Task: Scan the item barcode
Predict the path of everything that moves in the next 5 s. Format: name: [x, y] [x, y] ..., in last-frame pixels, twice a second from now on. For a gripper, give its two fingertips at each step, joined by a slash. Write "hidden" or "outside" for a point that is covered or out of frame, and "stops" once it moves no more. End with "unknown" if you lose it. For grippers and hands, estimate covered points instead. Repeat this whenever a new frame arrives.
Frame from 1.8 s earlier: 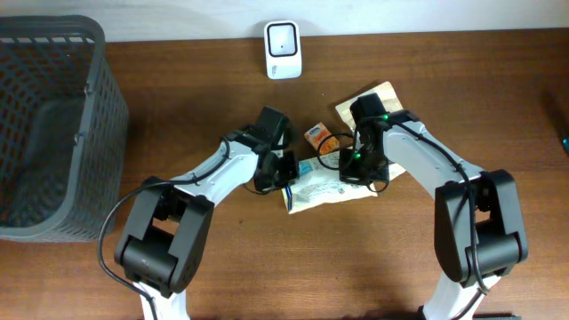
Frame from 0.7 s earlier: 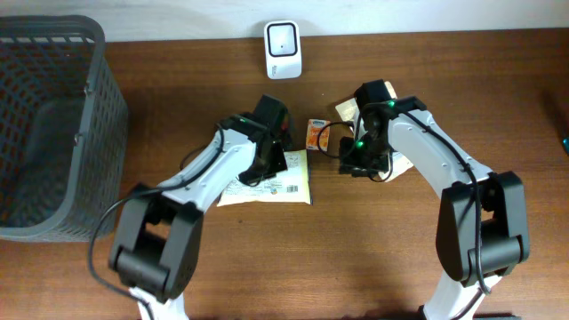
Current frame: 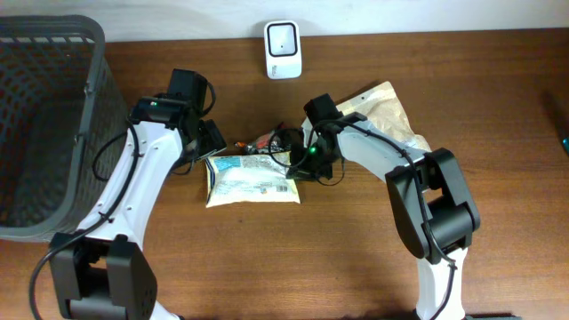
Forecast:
yellow printed packet: [253, 180] [360, 114] [316, 167] [228, 194] [228, 194] [325, 178] [349, 174] [288, 179] [275, 178] [267, 190] [262, 198]
black and red wrapper: [266, 141] [269, 126] [269, 126] [269, 126] [269, 126] [269, 126] [269, 126] hidden [269, 126] stops
robot's left gripper: [170, 167]/[211, 147] [159, 172]/[200, 153] [159, 172]/[200, 153] [174, 172]/[176, 171] [167, 191]/[167, 191] [165, 191]/[168, 190] [166, 188]/[169, 187] [233, 192]/[233, 192] [262, 185]/[262, 185] [266, 148]/[266, 148] [197, 125]/[214, 119]
robot's right gripper: [290, 178]/[290, 178] [368, 103]/[368, 103] [317, 155]/[317, 155] [276, 158]/[312, 149] [247, 188]/[274, 187] [352, 133]/[352, 133] [359, 156]/[359, 156] [325, 143]/[325, 143] [264, 148]/[264, 148] [263, 162]/[269, 162] [246, 170]/[281, 166]

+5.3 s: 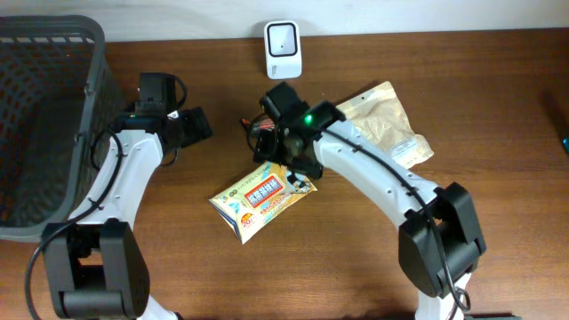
yellow printed packet: [262, 198] [278, 180] [291, 149] [294, 65] [299, 29] [295, 25] [291, 25] [294, 28] [290, 10] [291, 21] [438, 25]
robot's left gripper: [165, 143]/[203, 127] [163, 157]/[202, 140] stops
robot's right gripper: [261, 158]/[301, 169] [260, 191]/[284, 201] [314, 131]/[314, 131] [308, 24]/[308, 24] [313, 19]/[313, 19] [305, 14]/[305, 14] [305, 17]/[305, 17] [305, 20]/[305, 20] outside [303, 16]/[303, 16] [468, 9]/[468, 9]

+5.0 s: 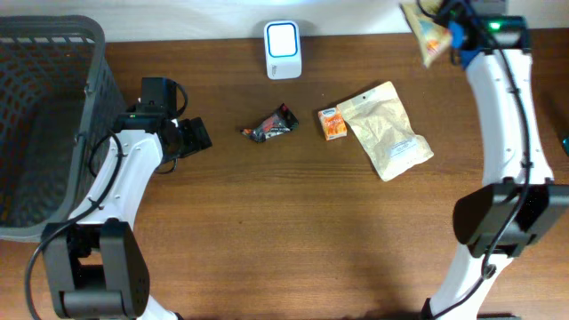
yellow printed packet: [438, 25] [525, 106] [532, 124] stops
beige paper pouch: [384, 130] [384, 130] [384, 130] [384, 130] [377, 132] [374, 133] [361, 141] [350, 146] [337, 118] [318, 74] [299, 29]
small orange pack: [333, 124] [333, 124] [333, 124] [333, 124] [331, 124] [331, 123] [318, 127] [309, 130] stops
robot's right gripper: [468, 9]/[468, 9] [545, 89]/[548, 90] [483, 67]/[499, 80] [387, 115]/[423, 115] [367, 147]/[397, 141] [361, 143]/[385, 139] [372, 143]/[372, 143] [338, 129]/[365, 127] [345, 135]/[354, 134] [346, 122]/[347, 122] [307, 13]/[308, 13]

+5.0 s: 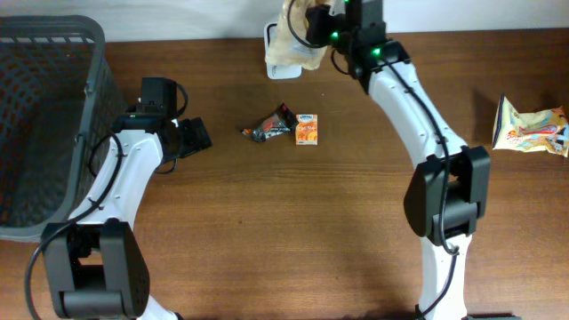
beige paper pouch: [299, 29] [285, 33] [430, 53] [493, 65] [526, 75] stops
small orange pack: [307, 129] [307, 129] [307, 129] [307, 129] [307, 129] [307, 129] [307, 129] [307, 129] [307, 130] [315, 111] hidden
robot's right gripper: [307, 13]/[308, 13] [293, 26]/[293, 27] [450, 15]/[451, 15] [543, 92]/[553, 102] [511, 98]/[541, 127] [505, 137]/[514, 145] [503, 88]/[517, 100] [314, 105]/[344, 109] [305, 127]/[322, 130] [325, 113]/[325, 113] [320, 100]/[320, 100]

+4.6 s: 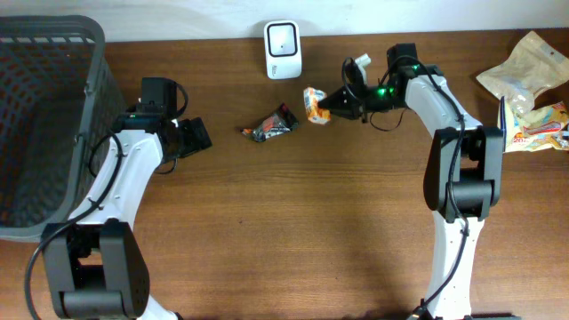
small orange pack: [317, 106] hidden hidden hidden hidden [540, 97] [531, 108] stops
black and red wrapper: [271, 124] [271, 124] [271, 124] [271, 124] [271, 124] [271, 124] [271, 124] [271, 124] [271, 124] [281, 123] [288, 122]
robot's right gripper: [321, 105]/[321, 105] [320, 101]/[320, 102] [301, 24]/[301, 24] [295, 27]/[295, 26] [399, 15]/[399, 15] [559, 90]/[560, 91] [549, 77]/outside [329, 67]/[362, 82] [248, 108]/[278, 125] [279, 136]/[301, 151] [288, 124]/[312, 104]

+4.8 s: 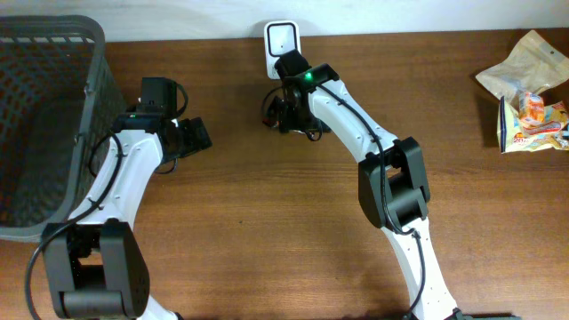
black and red wrapper: [287, 122] [289, 123] [290, 124] [289, 122] [282, 97] [276, 34] [291, 96] [297, 133] [294, 120] [293, 113] [290, 107]
robot's right gripper: [288, 128]/[316, 127] [283, 125]/[295, 108] [284, 129]/[297, 116] [289, 132]/[301, 122] [291, 125]/[297, 122] [268, 33]/[279, 30] [278, 46]/[292, 44] [289, 124]/[305, 109] [290, 125]/[294, 122] [283, 97]/[300, 90] [291, 108]/[292, 107]

